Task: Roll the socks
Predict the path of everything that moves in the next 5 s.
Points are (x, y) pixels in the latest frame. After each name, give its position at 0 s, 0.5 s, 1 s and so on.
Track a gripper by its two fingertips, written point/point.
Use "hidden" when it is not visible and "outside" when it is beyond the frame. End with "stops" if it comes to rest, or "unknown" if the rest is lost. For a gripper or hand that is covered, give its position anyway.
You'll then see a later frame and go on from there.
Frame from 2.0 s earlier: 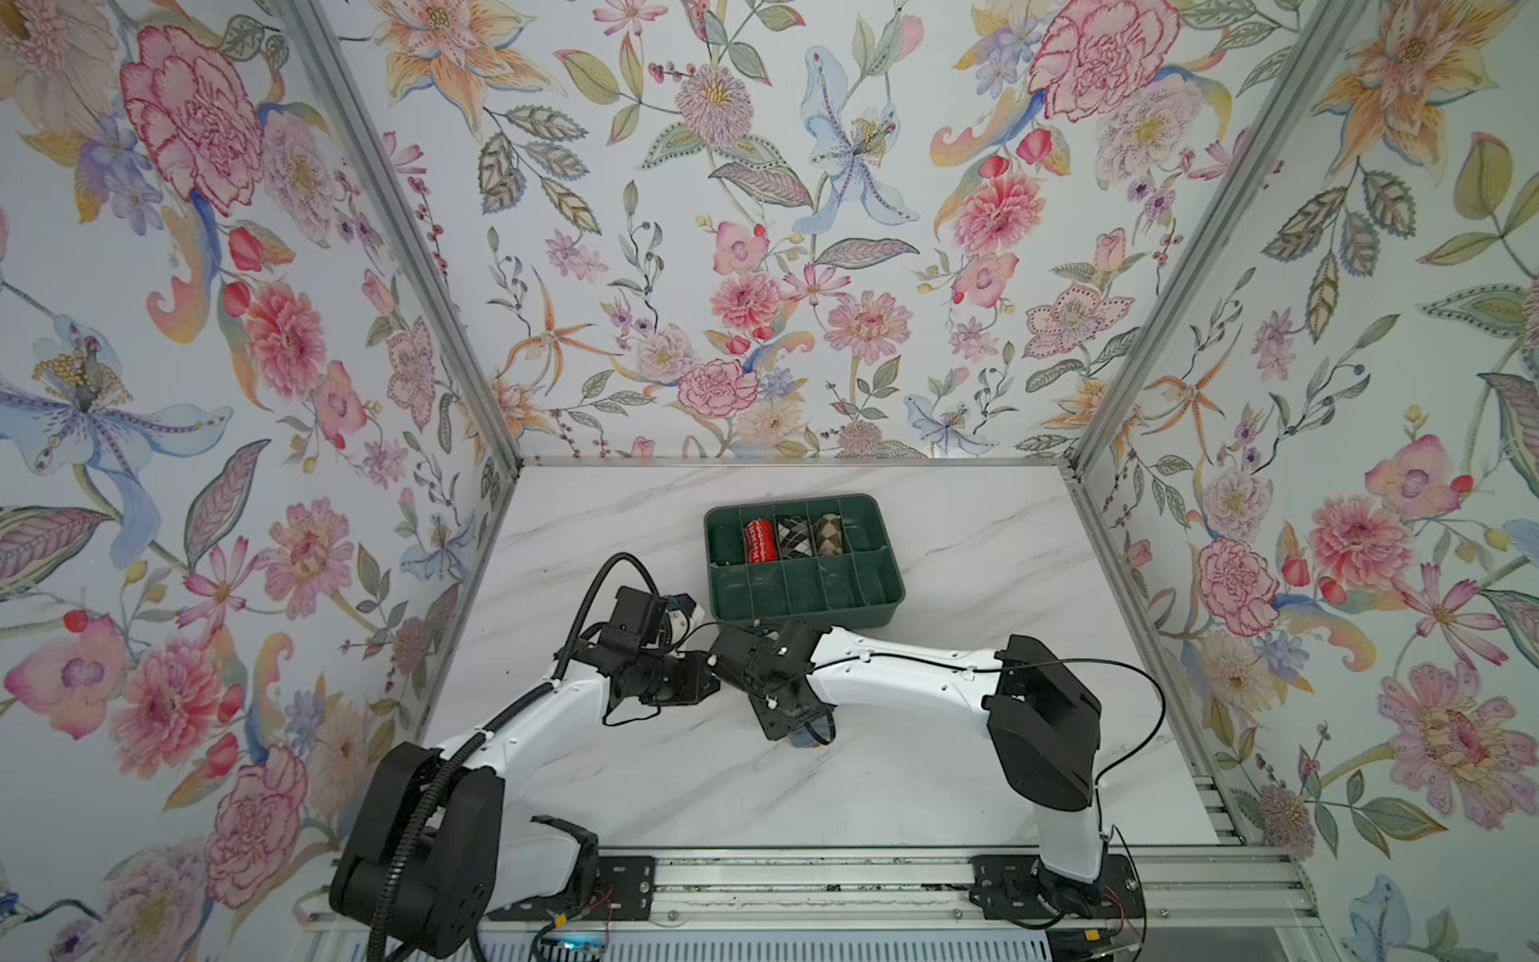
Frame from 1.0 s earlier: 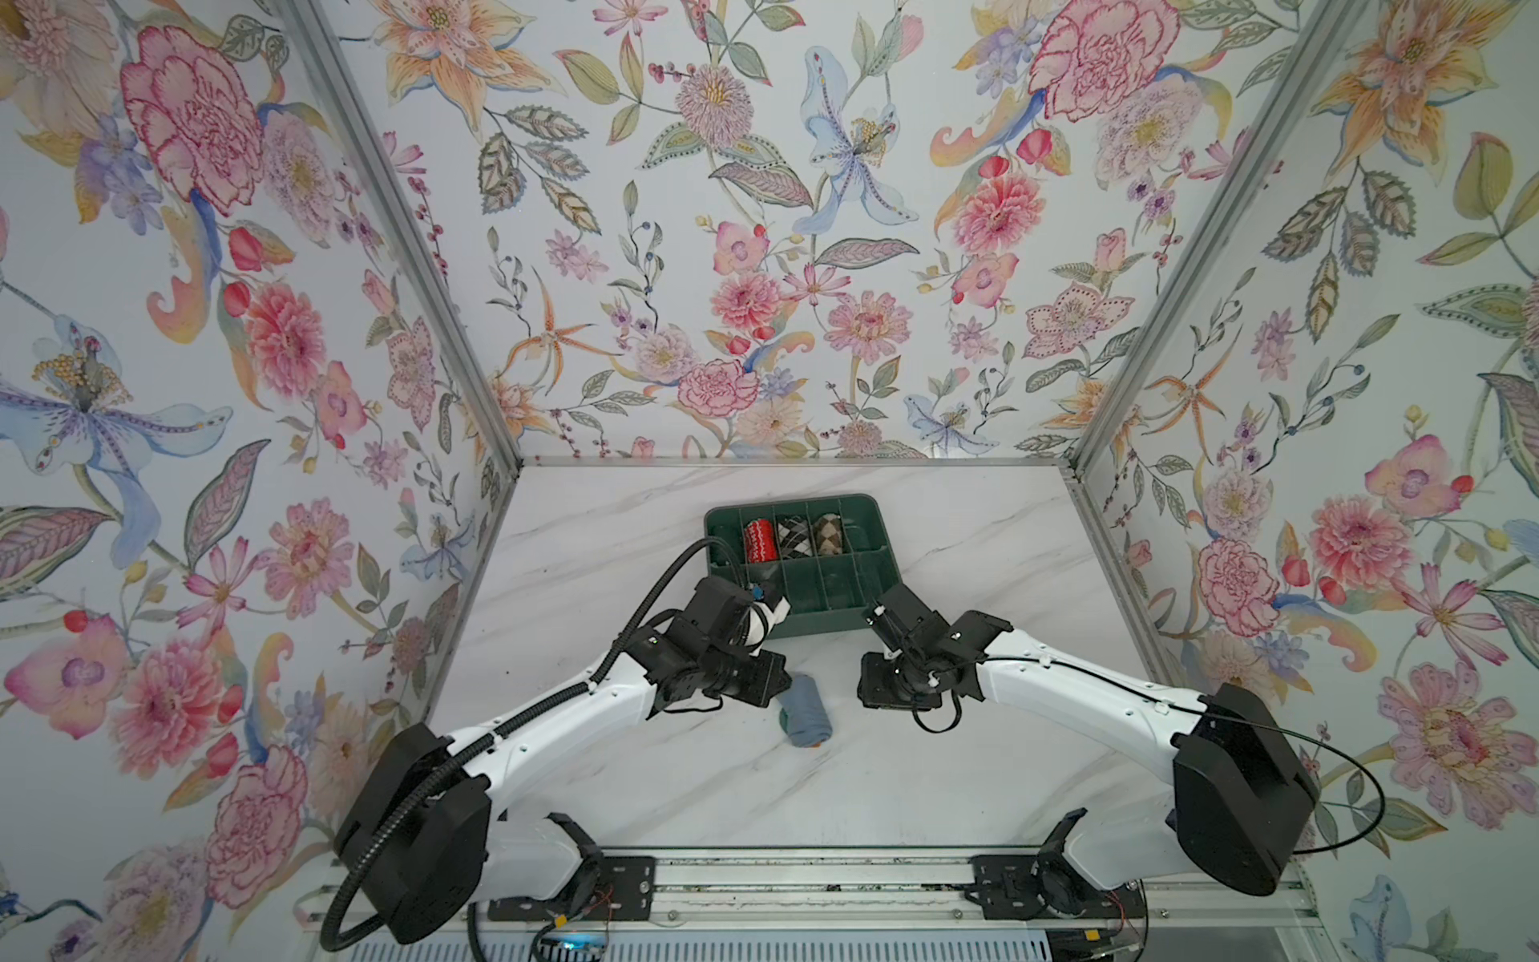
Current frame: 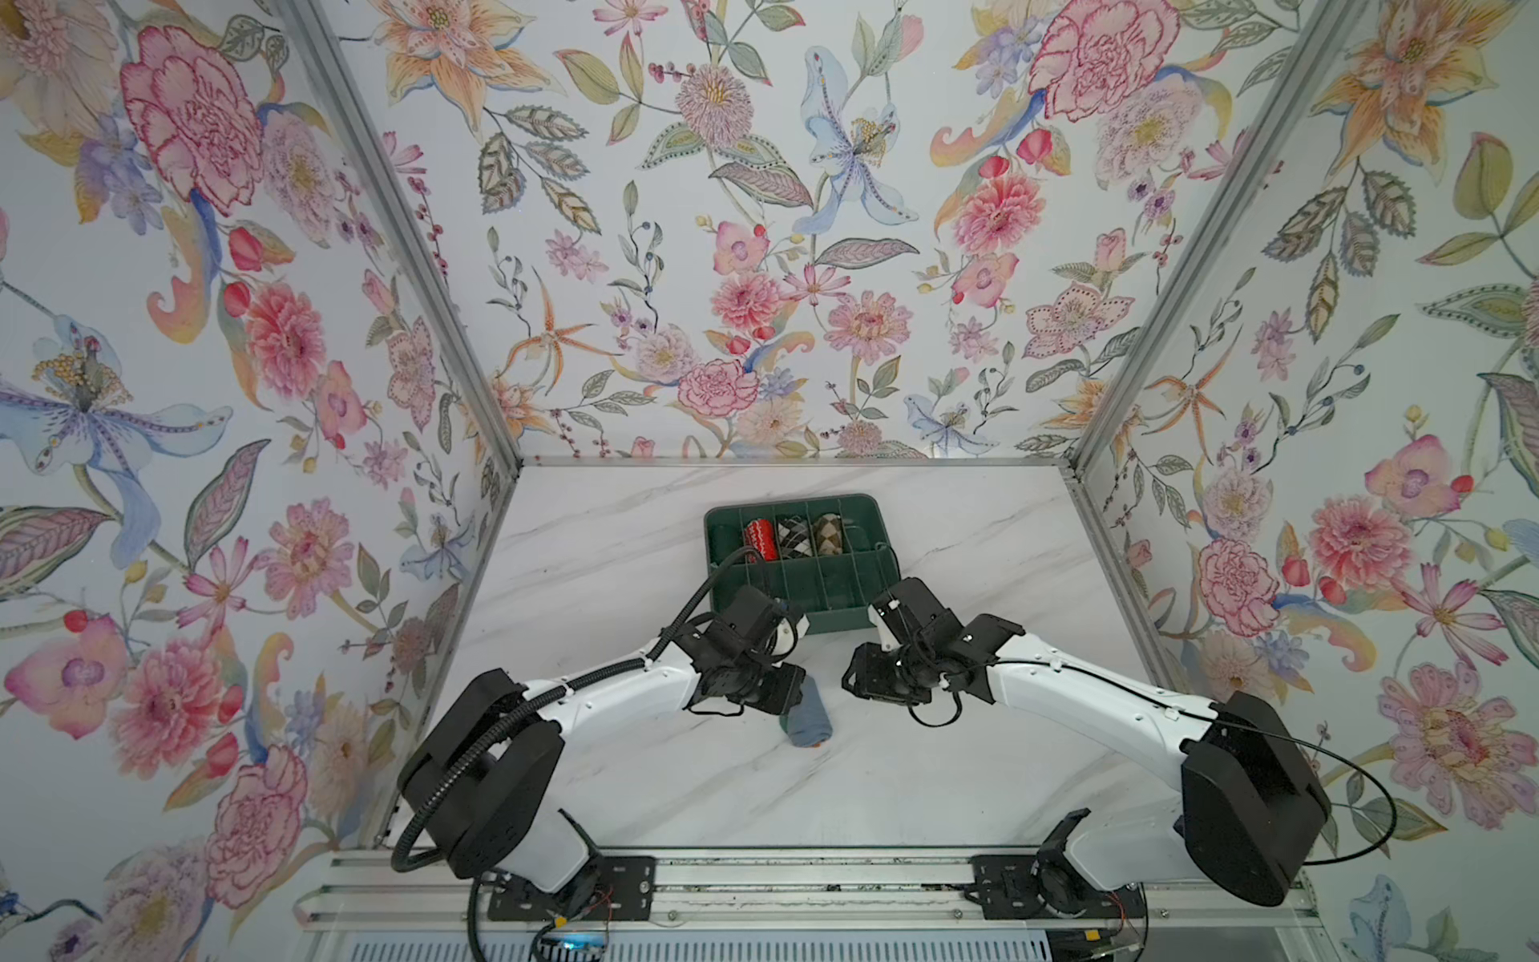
blue rolled sock: (803, 709) (803, 711) (803, 712) (802, 713) (800, 714) (794, 716) (793, 705) (826, 630) (887, 518) (876, 507) (869, 512)
robot's left gripper: (800, 700)/(801, 700) (796, 705)/(797, 705) (792, 705)/(792, 705) (789, 705)/(789, 705) (781, 708)/(781, 708) (777, 711)/(778, 711) (766, 701)/(767, 701) (734, 629)/(736, 629) (730, 611)/(735, 611) (721, 599)/(726, 599) (707, 591)/(712, 591)
robot's right gripper: (843, 683)/(869, 688) (840, 690)/(864, 695) (821, 703)/(844, 711) (802, 708)/(825, 717) (788, 711)/(811, 719) (778, 714)/(796, 720) (780, 716)/(789, 719) (814, 621)/(824, 624) (884, 520)/(895, 522) (873, 503)/(884, 504) (866, 514)/(876, 514)

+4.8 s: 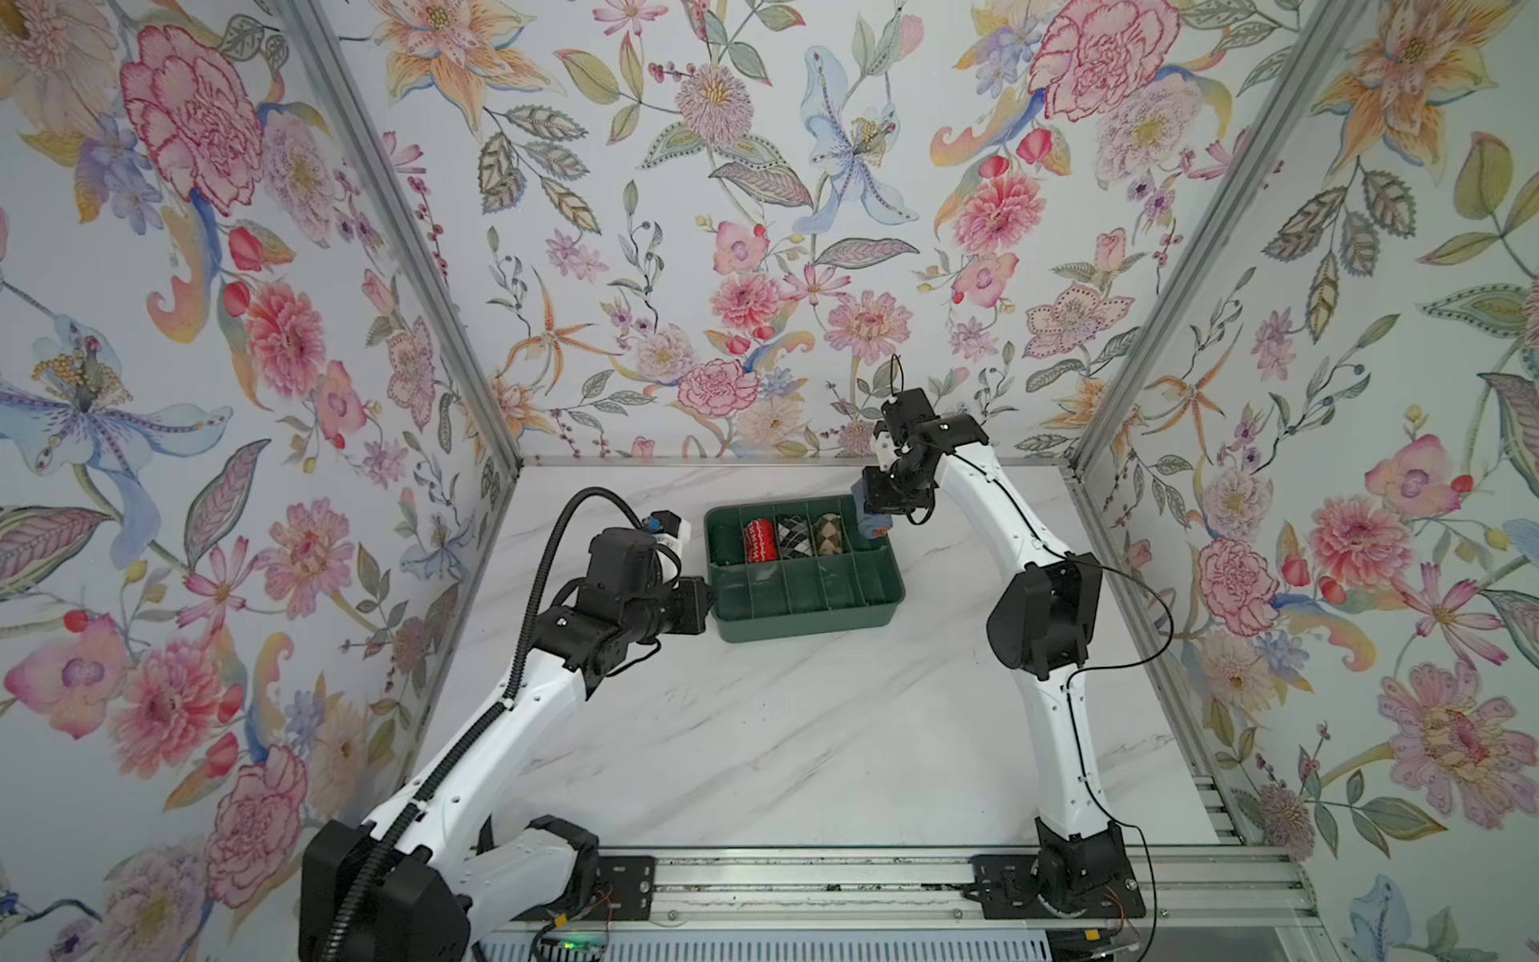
robot's left gripper: (711, 594)/(716, 594) (701, 588)/(707, 587) (700, 592)/(705, 592) (701, 594)/(705, 593) (700, 597)/(705, 597) (695, 601)/(703, 599) (686, 605)/(696, 603) (679, 621)/(690, 619) (673, 624)/(684, 622) (662, 610)/(676, 608) (665, 596)/(682, 596)
robot's right gripper: (867, 508)/(878, 508) (863, 516)/(874, 516) (849, 523)/(860, 523) (855, 519)/(866, 518) (858, 532)/(868, 531) (850, 544)/(860, 542) (852, 540)/(872, 538) (853, 529)/(876, 526) (850, 520)/(877, 516) (872, 456)/(903, 452) (1013, 556)/(1056, 564)

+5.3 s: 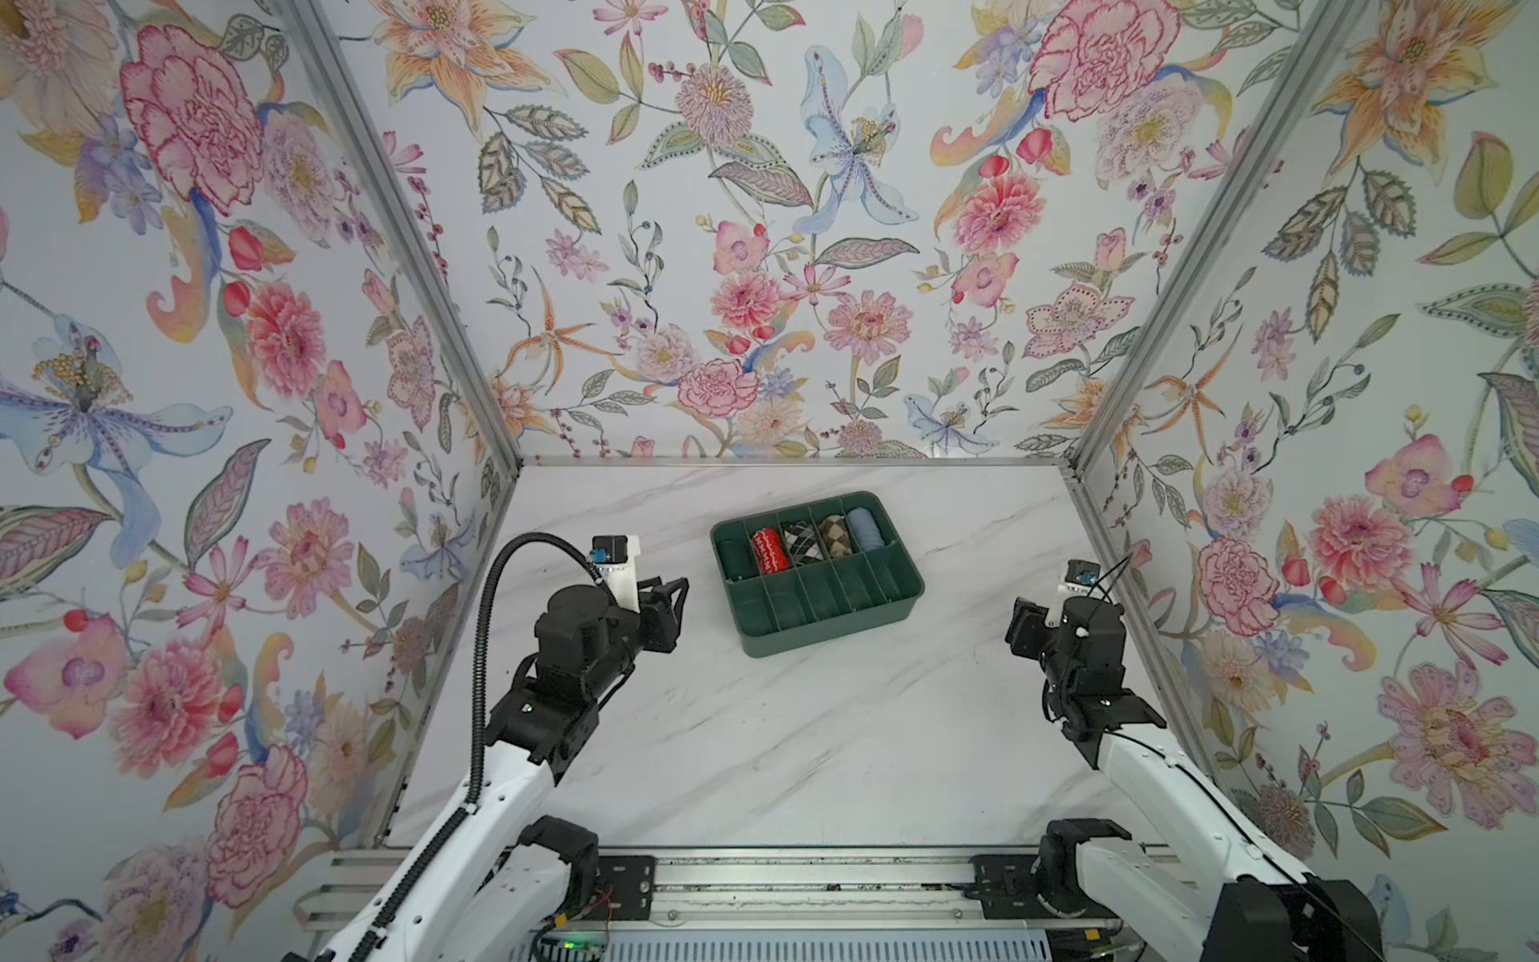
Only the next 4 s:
robot's left gripper: (662, 582)/(685, 583) (605, 578)/(670, 576) (552, 594)/(620, 587) (553, 595)/(616, 590) (548, 584)/(611, 579) stops

